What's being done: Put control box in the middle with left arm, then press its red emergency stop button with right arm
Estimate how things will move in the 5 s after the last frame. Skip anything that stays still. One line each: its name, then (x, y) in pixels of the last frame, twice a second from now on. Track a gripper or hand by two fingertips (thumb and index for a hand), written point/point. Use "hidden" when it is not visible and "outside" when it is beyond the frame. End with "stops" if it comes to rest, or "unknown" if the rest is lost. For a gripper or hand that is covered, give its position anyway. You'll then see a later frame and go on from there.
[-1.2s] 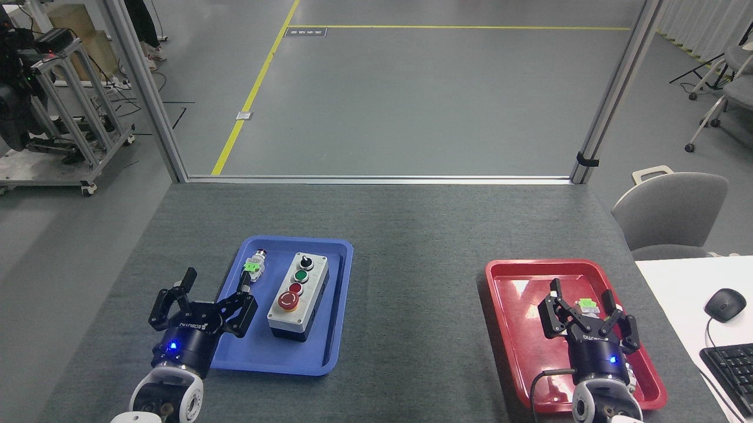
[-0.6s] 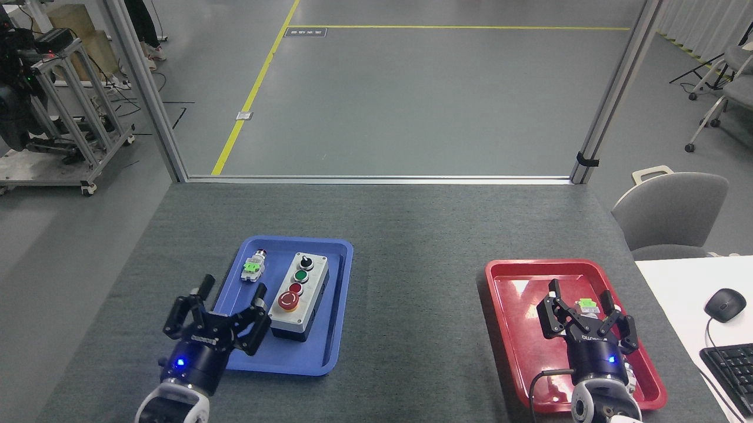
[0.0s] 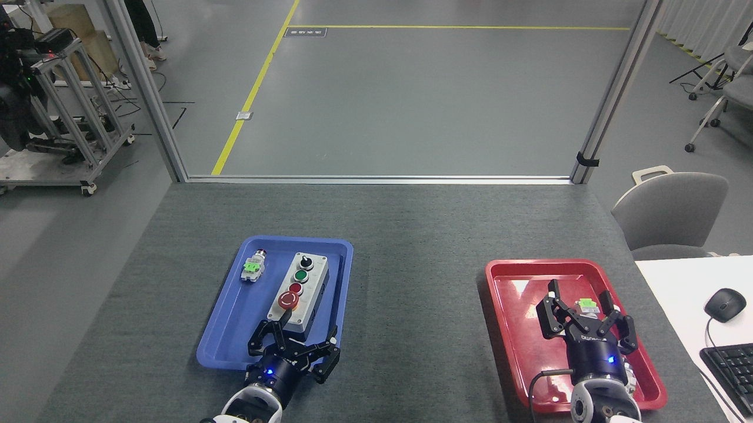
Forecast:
grey control box with buttons: (299, 296) (299, 296) (300, 296) (303, 296) (307, 284) (308, 251) (367, 286) (439, 337) (434, 341) stops
left robot hand: (333, 328)/(288, 313) (319, 324)/(272, 307) (318, 321)/(270, 303) (324, 318)/(273, 309) (328, 306)/(274, 300) (324, 277)/(272, 272) (377, 319)/(326, 304) (444, 372)/(395, 346) (400, 345)/(354, 308) (270, 273)/(220, 264) (228, 253)/(178, 254)
right robot hand: (553, 281)/(606, 293) (553, 281)/(606, 293) (553, 281)/(606, 293) (553, 281)/(606, 293) (553, 280)/(606, 292) (553, 279)/(606, 289) (554, 269)/(607, 279) (555, 260)/(608, 271) (542, 249)/(581, 252) (467, 272)/(475, 267) (418, 316)/(422, 309)
robot's left gripper: (290, 310)/(331, 324) (270, 306)/(313, 315) (269, 300)/(311, 309) (282, 309)/(323, 318) (308, 302)/(308, 302) (304, 261)/(304, 261) (400, 292)/(400, 292) (410, 341)/(444, 365) (356, 311)/(399, 332) (218, 264)/(262, 269) (179, 255)/(223, 251)
robot's right gripper: (601, 291)/(554, 282) (601, 291)/(553, 282) (601, 291)/(554, 282) (601, 291)/(554, 282) (601, 291)/(554, 282) (601, 288)/(554, 279) (602, 281)/(555, 272) (604, 270)/(556, 262) (557, 239)/(551, 239) (461, 274)/(461, 274) (416, 312)/(416, 312)

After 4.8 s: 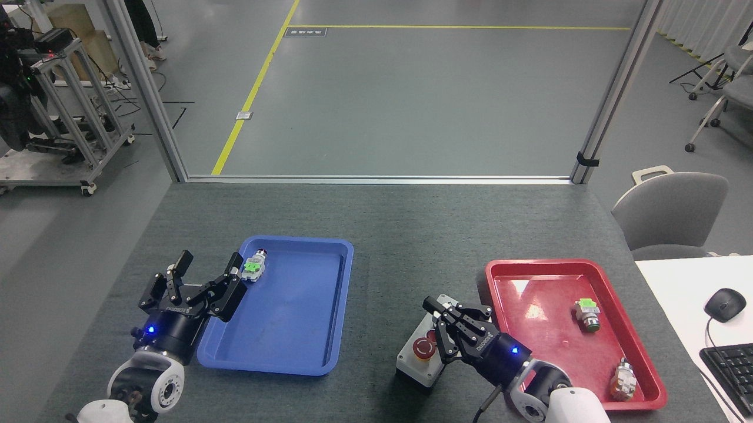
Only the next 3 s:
left robot hand: (238, 255)/(187, 253) (214, 249)/(165, 256) (216, 244)/(167, 254) (216, 244)/(167, 253) (218, 247)/(168, 256) (230, 270)/(180, 278) (244, 307)/(195, 313)
right robot hand: (425, 305)/(429, 298) (408, 330)/(411, 323) (401, 341)/(404, 334) (441, 286)/(451, 280) (500, 245)/(526, 245) (528, 237)/(568, 244) (512, 247)/(562, 249)
robot's left gripper: (188, 253)/(233, 253) (167, 256)/(211, 248) (169, 255)/(213, 244) (169, 254)/(213, 243) (168, 254)/(212, 243) (185, 280)/(229, 272) (199, 314)/(242, 307)
robot's right gripper: (426, 301)/(426, 301) (409, 326)/(409, 326) (402, 339)/(402, 339) (432, 308)/(409, 325) (531, 245)/(503, 246) (567, 245)/(527, 237) (555, 253)/(510, 252)

